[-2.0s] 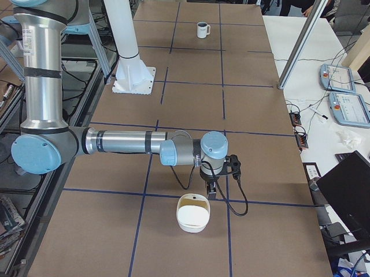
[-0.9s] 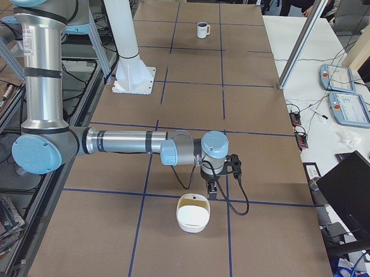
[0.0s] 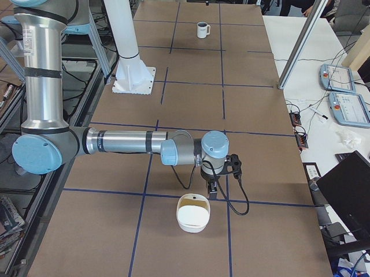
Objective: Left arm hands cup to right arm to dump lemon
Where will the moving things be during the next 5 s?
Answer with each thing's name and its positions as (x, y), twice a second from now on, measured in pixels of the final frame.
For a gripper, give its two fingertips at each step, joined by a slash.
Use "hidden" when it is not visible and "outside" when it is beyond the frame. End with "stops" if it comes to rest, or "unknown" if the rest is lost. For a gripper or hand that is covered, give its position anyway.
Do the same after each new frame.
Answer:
white mug: (202, 30) (202, 30) (202, 30) (202, 30) (204, 30) (206, 29) (211, 30) (217, 33) (218, 40) (218, 46) (218, 50)
robot's left gripper: (209, 2)/(207, 7) (207, 14)/(207, 18) (203, 20)/(204, 24) (202, 22)/(203, 26) (203, 25)/(203, 25) (205, 23)/(205, 23) (211, 23)/(211, 23) (217, 27)/(217, 27) (215, 35)/(215, 35) (217, 40)/(218, 40) (219, 43)/(219, 43)
robot's right gripper: (207, 175)/(210, 195) (207, 175)/(210, 195) (207, 175)/(210, 195) (207, 175)/(210, 194) (208, 174)/(211, 194) (209, 174)/(212, 193) (215, 168)/(221, 187) (226, 151)/(238, 166) (233, 124)/(246, 134) (228, 101)/(241, 109) (219, 76)/(230, 83)

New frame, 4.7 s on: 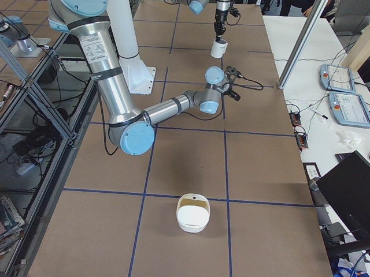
white mug: (219, 48) (218, 51) (217, 53) (216, 55) (213, 57) (211, 57) (211, 58) (211, 59) (212, 60) (216, 68) (223, 83)
robot's left gripper: (218, 41)/(218, 41) (219, 43)/(219, 43) (218, 45)/(218, 45) (215, 48)/(215, 48) (211, 50)/(212, 50) (210, 51)/(211, 51) (210, 51)/(210, 51) (210, 50)/(210, 51) (212, 41)/(216, 44) (215, 33)/(218, 38) (217, 28)/(217, 34)
robot's right gripper: (225, 91)/(237, 99) (215, 68)/(226, 74) (208, 56)/(218, 62) (207, 55)/(216, 61) (206, 55)/(216, 61) (206, 56)/(216, 62) (206, 56)/(215, 62) (207, 56)/(215, 62) (207, 58)/(215, 64) (212, 63)/(219, 70) (221, 81)/(228, 88)

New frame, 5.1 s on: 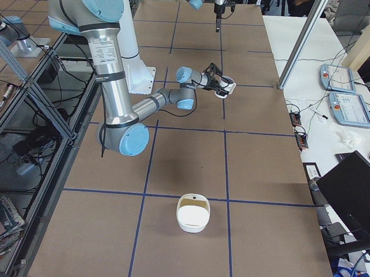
white mug: (225, 87) (215, 110) (206, 134) (197, 155) (192, 168) (195, 166) (198, 163) (201, 161) (202, 162) (201, 169) (199, 173)
yellow lemon: hidden hidden (200, 140) (194, 155) (189, 170) (193, 168) (196, 166) (198, 164) hidden hidden hidden
robot's left gripper: (218, 27)/(218, 33) (218, 22)/(217, 28) (216, 20)/(216, 27) stops
robot's right gripper: (222, 85)/(228, 93) (214, 103)/(220, 113) (203, 126)/(208, 139) (194, 153)/(198, 169) (192, 164)/(192, 183) (195, 165)/(193, 183) (202, 155)/(199, 170) (205, 152)/(202, 164) (208, 154)/(204, 162) (207, 163)/(203, 166) (204, 174)/(200, 174)

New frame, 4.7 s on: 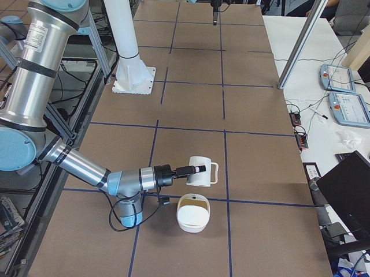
white mug: (200, 171) (198, 174) (196, 177) (195, 178) (196, 179) (196, 181) (198, 183) (200, 184) (205, 177) (211, 169) (218, 157)
yellow lemon: hidden hidden (191, 194) (191, 202) (190, 206) stops
robot's right gripper: (206, 169)/(202, 171) (202, 175)/(198, 174) (201, 176)/(197, 173) (201, 177)/(197, 173) (201, 177)/(197, 173) (202, 179)/(198, 180) (202, 180)/(198, 189) (206, 174)/(202, 190) (207, 174)/(205, 193) (212, 165)/(211, 185) (220, 150)/(222, 168)

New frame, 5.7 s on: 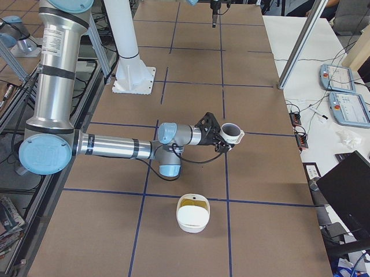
white mug: (231, 136) (230, 116) (230, 96) (227, 78) (218, 64) (216, 62) (214, 61) stops
robot's left gripper: (214, 22)/(214, 28) (213, 25)/(212, 32) (213, 29)/(212, 35) (215, 33)/(216, 39) (215, 37)/(217, 42) (215, 40)/(218, 45) (214, 42)/(218, 48) (213, 46)/(216, 51) (210, 50)/(213, 54) (211, 53)/(211, 54) (211, 53)/(211, 53)
robot's right gripper: (226, 133)/(234, 147) (234, 117)/(243, 126) (231, 95)/(240, 101) (223, 75)/(230, 81) (217, 63)/(222, 69) (215, 62)/(220, 68) (212, 61)/(217, 65) stops

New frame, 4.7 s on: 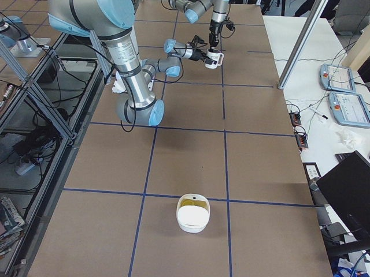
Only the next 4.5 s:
white mug: (213, 59) (214, 59) (214, 60) (215, 60) (216, 53) (217, 44) (219, 36) (214, 32) (207, 29) (205, 30)
robot's left gripper: (211, 53)/(211, 53) (211, 53)/(211, 53) (211, 53)/(211, 53) (212, 54)/(212, 54) (223, 52)/(223, 53) (230, 42)/(230, 42) (222, 30)/(222, 30) (213, 25)/(213, 26) (206, 24)/(206, 25) (203, 24)/(203, 25)
robot's right gripper: (212, 58)/(217, 63) (212, 58)/(217, 63) (211, 58)/(216, 64) (210, 59)/(215, 64) (208, 59)/(214, 64) (211, 58)/(217, 65) (223, 69)/(229, 77) (237, 84)/(242, 94) (243, 100)/(250, 113) (244, 113)/(252, 126)

